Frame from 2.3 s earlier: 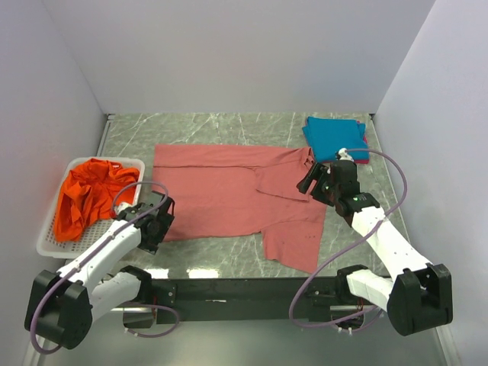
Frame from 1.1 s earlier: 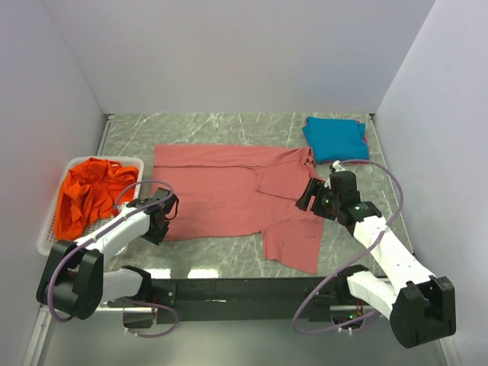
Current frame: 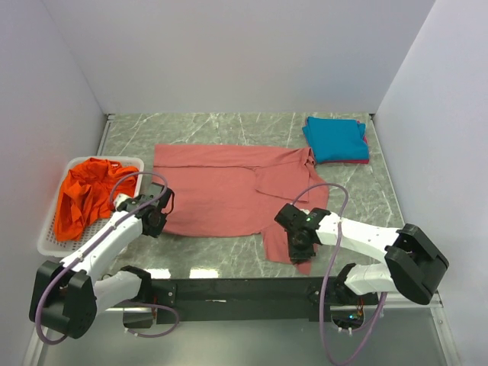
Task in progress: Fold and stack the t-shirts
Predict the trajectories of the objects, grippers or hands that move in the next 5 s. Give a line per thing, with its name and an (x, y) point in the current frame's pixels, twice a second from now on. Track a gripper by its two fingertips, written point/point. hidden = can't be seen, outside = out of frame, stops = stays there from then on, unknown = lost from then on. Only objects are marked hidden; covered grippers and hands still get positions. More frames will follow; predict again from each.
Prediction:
salmon pink t-shirt: (245, 194) (243, 190) (239, 180) (238, 177) (238, 175) (238, 175) (238, 175) (238, 175) (238, 176) (238, 176) (223, 185)
robot's left gripper: (158, 227)/(158, 227) (158, 218)/(158, 218) (155, 199)/(155, 199) (154, 183)/(154, 183) (151, 177)/(164, 158) (160, 168)/(177, 150) (161, 160)/(178, 142) (164, 154)/(182, 137) (170, 148)/(189, 135) (178, 165)/(197, 153) (188, 211)/(209, 198)
robot's right gripper: (294, 262)/(297, 262) (300, 233)/(300, 233) (299, 192)/(299, 192) (293, 170)/(293, 170) (280, 151)/(293, 152) (273, 169)/(291, 171) (246, 150)/(262, 153) (259, 166)/(276, 170) (242, 148)/(258, 152) (270, 187)/(288, 192) (248, 152)/(264, 155)

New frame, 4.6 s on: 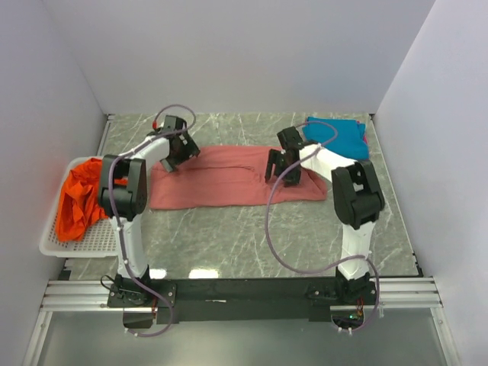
salmon pink t-shirt: (238, 176) (224, 187) (229, 194) (229, 194) (239, 189) (249, 184) (249, 184) (249, 184) (249, 186) (249, 195) (249, 179)
robot's left gripper: (178, 170)/(197, 157) (200, 225)/(220, 211) (204, 222)/(227, 210) (175, 234)/(197, 220) (173, 242)/(196, 227) (183, 253)/(205, 239) (207, 253)/(218, 247) (212, 254)/(219, 250) (216, 256)/(216, 256) (215, 265)/(215, 265) (219, 214)/(219, 214)
robot's right gripper: (266, 181)/(284, 185) (242, 146)/(257, 149) (238, 128)/(255, 129) (232, 184)/(252, 184) (244, 175)/(263, 177) (258, 165)/(276, 167) (277, 208)/(297, 212) (282, 234)/(298, 238) (289, 249)/(289, 249) (286, 259)/(286, 259) (284, 217)/(284, 217)

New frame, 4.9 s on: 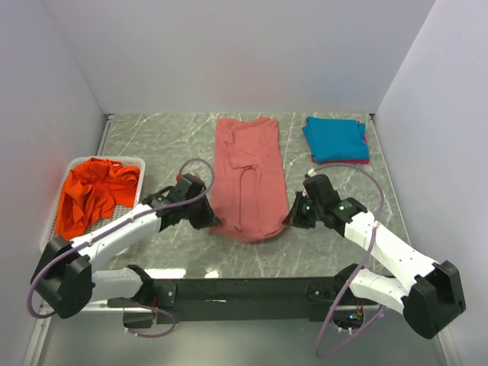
salmon pink t-shirt: (249, 181) (248, 169) (248, 165) (248, 164) (248, 164) (248, 164) (248, 175) (249, 194) (251, 178) (250, 171) (248, 166)
robot's left gripper: (220, 222)/(220, 222) (219, 180)/(219, 180) (218, 170)/(218, 170) (206, 167)/(226, 157) (199, 195)/(220, 184) (209, 213)/(220, 207) (220, 209)/(220, 209) (212, 237)/(212, 237) (217, 181)/(217, 181) (219, 144)/(219, 144) (202, 142)/(221, 132)
robot's right gripper: (284, 222)/(284, 222) (284, 182)/(284, 182) (280, 172)/(280, 172) (276, 159)/(286, 163) (278, 191)/(289, 195) (280, 207)/(287, 210) (284, 208)/(285, 208) (284, 243)/(284, 243) (295, 193)/(295, 193) (291, 153)/(291, 153) (285, 142)/(294, 146)

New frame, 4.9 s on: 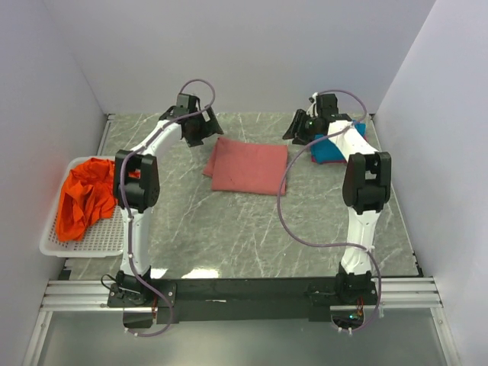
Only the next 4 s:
salmon pink t-shirt: (248, 166) (248, 166) (248, 166) (253, 162) (294, 144) (318, 131) (329, 128) (335, 140) (335, 140)
robot's left gripper: (204, 143)/(223, 133) (185, 170)/(205, 159) (170, 194)/(190, 180) (164, 196)/(185, 182) (152, 193)/(174, 177) (148, 192)/(171, 176) (148, 192)/(170, 176) (148, 189)/(171, 173) (145, 185)/(166, 167)
robot's right gripper: (284, 138)/(292, 142) (278, 167)/(289, 169) (275, 174)/(286, 175) (281, 167)/(281, 167) (321, 123)/(321, 123) (347, 102)/(347, 102) (364, 107)/(364, 107) (356, 123)/(377, 129) (338, 150)/(359, 162)

